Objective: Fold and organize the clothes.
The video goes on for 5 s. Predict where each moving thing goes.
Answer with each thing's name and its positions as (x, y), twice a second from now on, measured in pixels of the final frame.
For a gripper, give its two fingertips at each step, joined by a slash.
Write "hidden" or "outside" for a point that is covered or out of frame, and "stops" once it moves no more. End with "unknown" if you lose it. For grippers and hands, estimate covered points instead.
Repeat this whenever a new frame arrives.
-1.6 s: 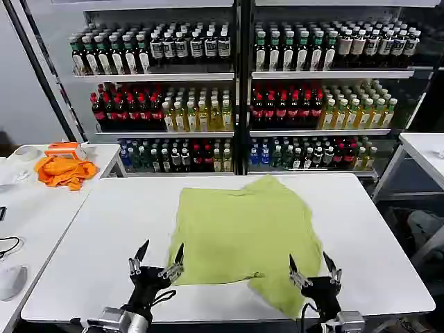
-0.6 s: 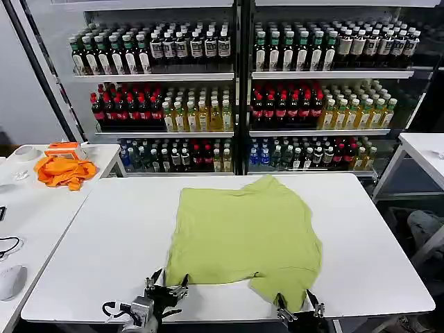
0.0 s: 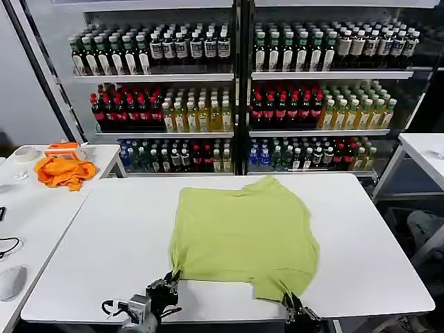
light green T-shirt: (246, 237) (246, 235) (245, 233) (244, 229) (242, 227) (242, 226) (243, 227) (243, 227) (243, 229) (244, 240) (246, 259)
robot's left gripper: (177, 275)/(177, 275) (176, 265)/(176, 265) (179, 255)/(179, 255) (180, 247)/(180, 247) (170, 236)/(193, 241) (166, 237)/(189, 241) (177, 242)/(183, 243) (179, 246)/(179, 246) (178, 251)/(179, 251) (177, 264)/(178, 264) (161, 282)/(187, 288)
robot's right gripper: (290, 300)/(290, 300) (298, 289)/(298, 289) (299, 262)/(299, 262) (299, 239)/(299, 239) (284, 236)/(307, 231) (291, 241)/(315, 236) (298, 247)/(321, 244) (308, 255)/(308, 255) (308, 257)/(308, 257) (317, 275)/(317, 275) (314, 278)/(342, 273)

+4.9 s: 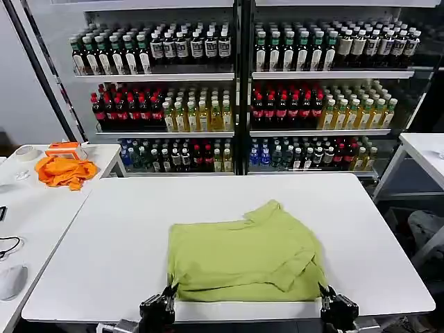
light green T-shirt: (246, 259) (246, 259) (246, 259) (245, 259) (243, 259) (241, 259) (243, 263) (246, 267) (247, 270) stops
robot's left gripper: (163, 282)/(189, 288) (147, 262)/(173, 267) (152, 233)/(175, 235) (170, 227)/(172, 227) (173, 228)/(174, 228) (176, 228)/(177, 228) (176, 224)/(177, 224) (176, 237)/(177, 238) (161, 253)/(185, 259) (160, 258)/(185, 261) (166, 264)/(191, 263)
robot's right gripper: (311, 285)/(338, 280) (311, 246)/(338, 242) (284, 210)/(306, 208) (271, 212)/(278, 212) (271, 215)/(271, 215) (275, 213)/(275, 213) (283, 210)/(283, 210) (295, 228)/(295, 228) (288, 253)/(312, 252) (292, 259)/(316, 259) (292, 262)/(317, 262)

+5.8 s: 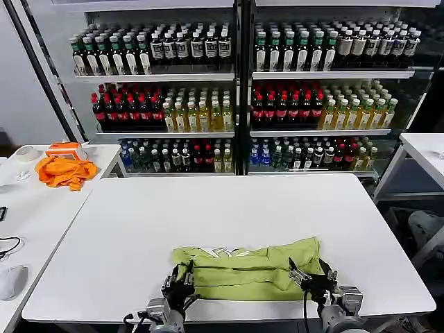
light green T-shirt: (250, 273) (250, 272) (221, 268) (185, 259) (195, 262) (204, 265) (210, 266) (210, 266) (212, 266) (214, 266) (206, 262)
robot's left gripper: (187, 267)/(188, 267) (186, 264)/(187, 264) (144, 247)/(144, 247) (125, 224)/(126, 223) (191, 232)/(192, 231) (216, 246)/(234, 241) (187, 245)/(207, 242) (167, 253)/(188, 249) (170, 258)/(190, 254) (185, 256)/(187, 255) (187, 250)/(187, 249)
robot's right gripper: (291, 260)/(316, 261) (292, 258)/(317, 259) (295, 254)/(320, 255) (295, 251)/(320, 251) (296, 244)/(321, 243) (297, 239)/(321, 237) (297, 238)/(322, 236) (300, 238)/(325, 236) (303, 236)/(328, 234) (305, 235)/(330, 233) (306, 234)/(332, 233)

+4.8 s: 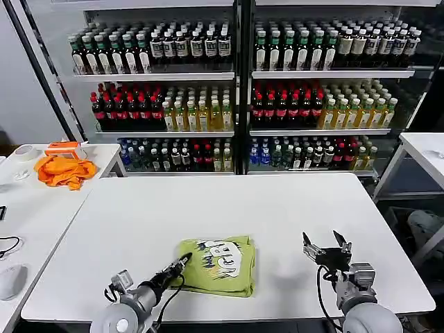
light green T-shirt: (217, 266) (190, 255) (159, 246) (127, 238) (154, 238) (182, 239) (186, 239) (186, 239) (186, 239) (190, 237) (209, 231)
robot's left gripper: (188, 255)/(188, 254) (164, 236)/(164, 236) (78, 206)/(78, 206) (117, 219)/(118, 219) (173, 228)/(174, 228) (205, 214)/(228, 218) (174, 208)/(197, 207) (135, 216)/(160, 212) (127, 221)/(152, 216) (126, 221)/(151, 216) (130, 220)/(154, 215)
robot's right gripper: (306, 234)/(331, 233) (306, 233)/(331, 231) (298, 231)/(323, 229) (301, 233)/(326, 232) (307, 231)/(332, 231) (301, 228)/(326, 226) (263, 228)/(285, 228) (216, 230)/(237, 230) (218, 231)/(218, 231) (221, 231)/(221, 231) (238, 224)/(238, 224)

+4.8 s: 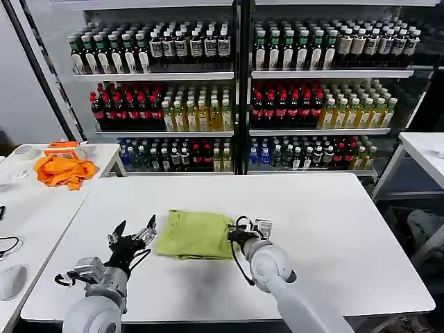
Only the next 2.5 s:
light green T-shirt: (197, 235) (227, 225) (239, 223) stops
robot's left gripper: (128, 220)/(153, 215) (133, 220)/(158, 216) (136, 220)/(161, 217) (136, 224)/(164, 223) (135, 232)/(164, 233) (136, 235)/(165, 236)
robot's right gripper: (230, 228)/(230, 228) (256, 214)/(256, 214) (265, 202)/(286, 199) (282, 213)/(306, 208) (292, 229)/(319, 226) (295, 233)/(322, 230)

